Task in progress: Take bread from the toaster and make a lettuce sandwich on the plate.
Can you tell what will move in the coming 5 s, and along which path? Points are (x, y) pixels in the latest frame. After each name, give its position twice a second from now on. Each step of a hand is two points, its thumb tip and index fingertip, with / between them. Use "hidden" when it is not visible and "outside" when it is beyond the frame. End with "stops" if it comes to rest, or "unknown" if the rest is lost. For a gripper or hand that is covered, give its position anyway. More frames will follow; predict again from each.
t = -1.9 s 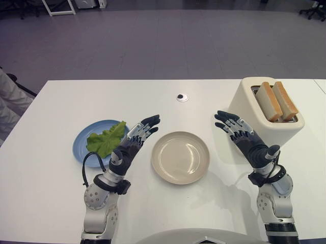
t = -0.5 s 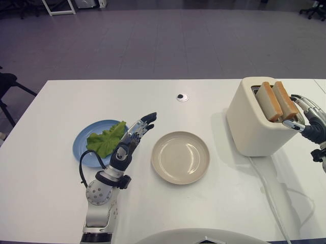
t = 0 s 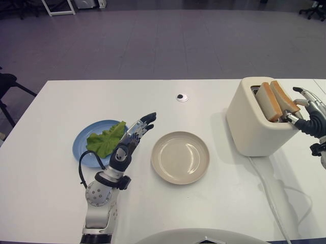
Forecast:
slice of bread: (281, 103) (307, 79) (207, 153) (191, 158) (189, 149) (185, 153) (182, 156) stops
left robot hand: (121, 150)/(155, 113) (122, 149)/(157, 113) (125, 148)/(159, 112) (126, 147)/(161, 111) (126, 148)/(157, 113) (126, 150)/(140, 120) (125, 153)/(122, 127) (116, 153)/(112, 129) (105, 153)/(104, 130) (104, 150)/(102, 131) (109, 149)/(102, 130)
right robot hand: (284, 113)/(294, 102) outside (210, 136)/(208, 125) (189, 142)/(191, 133) (194, 131)/(194, 123) (203, 137)/(192, 119) (212, 143)/(189, 114) (213, 146)/(189, 115) (213, 148)/(189, 118) stops

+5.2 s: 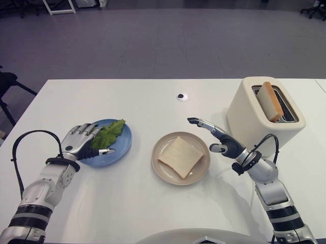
slice of bread: (266, 106) (266, 106) (266, 106) (266, 106) (266, 106) (266, 106) (266, 106) (266, 106) (272, 99) (280, 89) (240, 112)
green lettuce leaf: (105, 136) (106, 137) (133, 138) (178, 140) (187, 152) (185, 151) stops
left robot hand: (115, 150)/(102, 128) (107, 147)/(102, 131) (129, 144)/(131, 131) (173, 143)/(179, 128) (180, 154)/(187, 145) (181, 161)/(185, 145) (172, 161)/(171, 136) (163, 157)/(159, 129) (160, 154)/(156, 127) (160, 153)/(156, 127) (157, 151)/(154, 125)
right robot hand: (210, 148)/(187, 119) (209, 148)/(187, 119) (211, 144)/(190, 115) (215, 137)/(195, 109) (215, 135)/(196, 107) (214, 135)/(195, 107) (227, 128)/(207, 95) (259, 115)/(258, 82) (280, 100)/(292, 76) (289, 86)/(301, 73) (247, 104)/(253, 92)

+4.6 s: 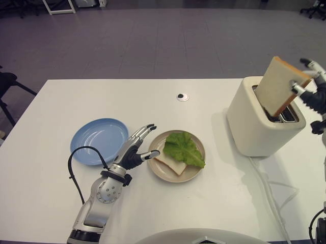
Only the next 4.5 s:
slice of bread: (177, 155) (177, 155) (177, 155) (177, 155) (177, 155) (177, 155) (177, 153) (178, 137) (177, 120) (177, 120)
slice of bread: (282, 87) (229, 118) (187, 145) (183, 151) (179, 157) (179, 157) (180, 154) (180, 137) (179, 119) (179, 119)
green lettuce leaf: (183, 149) (183, 149) (183, 149) (183, 149) (182, 148) (182, 148) (183, 147) (183, 131) (180, 114) (180, 114)
beige plate: (176, 156) (176, 156) (176, 156) (176, 156) (176, 156) (176, 156) (177, 155) (178, 138) (176, 121) (176, 121)
left robot hand: (159, 152)/(156, 127) (157, 151)/(154, 125) (155, 149)/(152, 123) (157, 150)/(155, 125) (160, 153)/(159, 127) (161, 173)/(165, 145) (148, 209)/(154, 196) (157, 167)/(159, 159) (148, 151)/(157, 130) (128, 154)/(147, 111)
right robot hand: (291, 83)/(303, 73) (236, 110)/(241, 96) (191, 131)/(189, 116) (184, 134)/(182, 120) (181, 137)/(175, 122) (199, 153)/(180, 134) (214, 202)/(205, 190) (195, 169)/(193, 160) (215, 146)/(204, 126) (250, 143)/(221, 107)

